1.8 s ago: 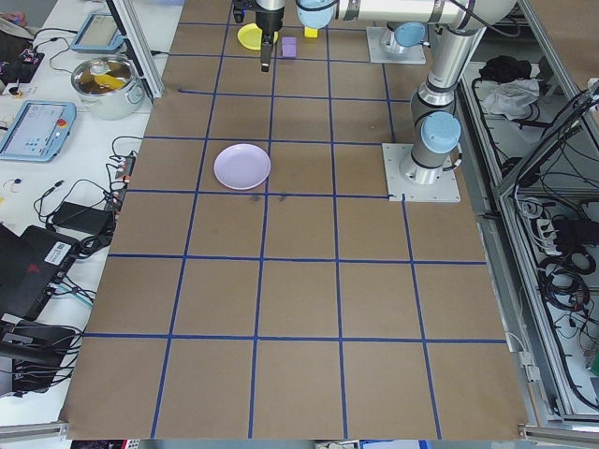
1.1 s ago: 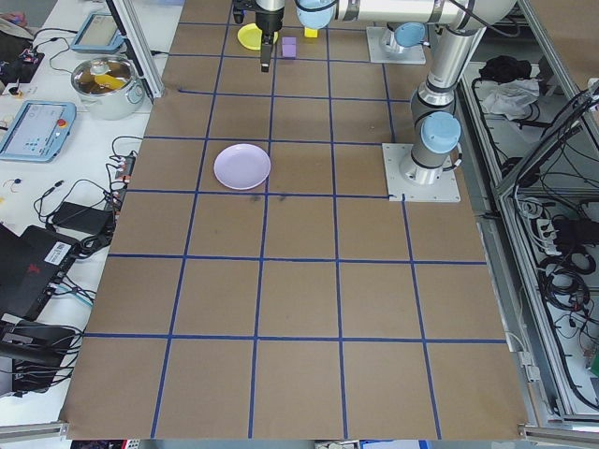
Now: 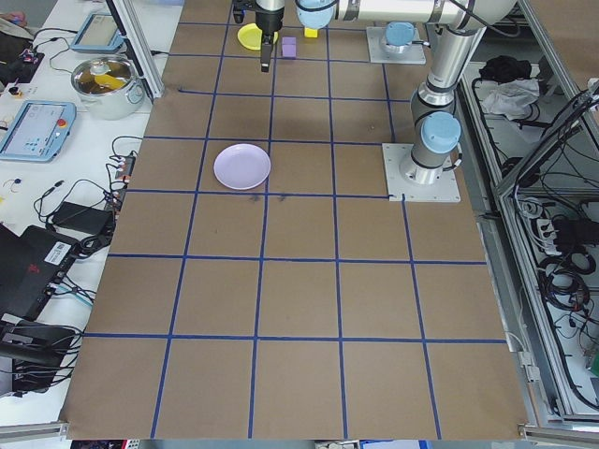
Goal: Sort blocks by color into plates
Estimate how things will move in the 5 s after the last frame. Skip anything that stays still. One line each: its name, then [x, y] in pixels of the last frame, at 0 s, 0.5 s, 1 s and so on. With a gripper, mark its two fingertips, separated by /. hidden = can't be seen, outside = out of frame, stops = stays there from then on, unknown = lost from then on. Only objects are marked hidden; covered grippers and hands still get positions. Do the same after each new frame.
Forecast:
yellow block: [311, 29] [311, 29] [311, 28] [312, 27] [298, 27] [282, 28] [266, 28] [260, 32] stops
right gripper: [312, 18]/[312, 9] [312, 29]/[312, 21] [312, 29]/[312, 21] [313, 28]/[313, 21] [299, 28]/[299, 22] [282, 29]/[282, 22] [266, 29]/[266, 22] [261, 32]/[261, 25] [263, 26]/[263, 19] [276, 34]/[275, 26] [291, 49]/[288, 40]

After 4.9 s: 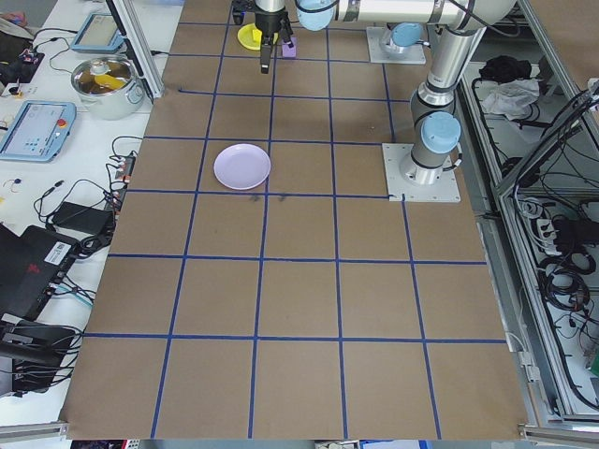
purple block: [289, 48] [289, 53] [289, 57] [290, 67] [291, 88] [292, 103] [292, 108] stops
left gripper: [265, 74]/[266, 65] [267, 75]/[268, 66] [268, 77]/[269, 67] [270, 78]/[271, 69] [271, 79]/[272, 70] [271, 81]/[272, 72] [271, 83]/[272, 74] [271, 85]/[271, 75] [271, 86]/[272, 77] [277, 95]/[278, 85] [283, 104]/[283, 94]
right gripper: [291, 48]/[288, 39] [292, 54]/[289, 46] [293, 59]/[289, 52] [295, 70]/[290, 62] [297, 91]/[293, 83] [297, 104]/[294, 96] [294, 100]/[292, 92] [285, 83]/[283, 75] [272, 61]/[271, 53] outside outside

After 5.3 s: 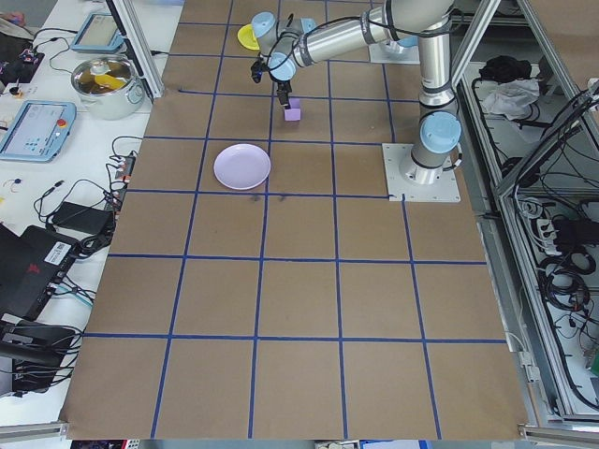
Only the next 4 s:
purple block: [292, 109] [292, 109] [291, 107] [288, 104] [267, 110] [249, 128] [240, 147] [238, 151] [236, 155]
left gripper: [286, 109]/[286, 99] [290, 113]/[290, 103] [290, 112]/[290, 102] [287, 107]/[287, 98] [266, 112]/[268, 103] [247, 130]/[250, 121] [239, 146]/[241, 138] stops

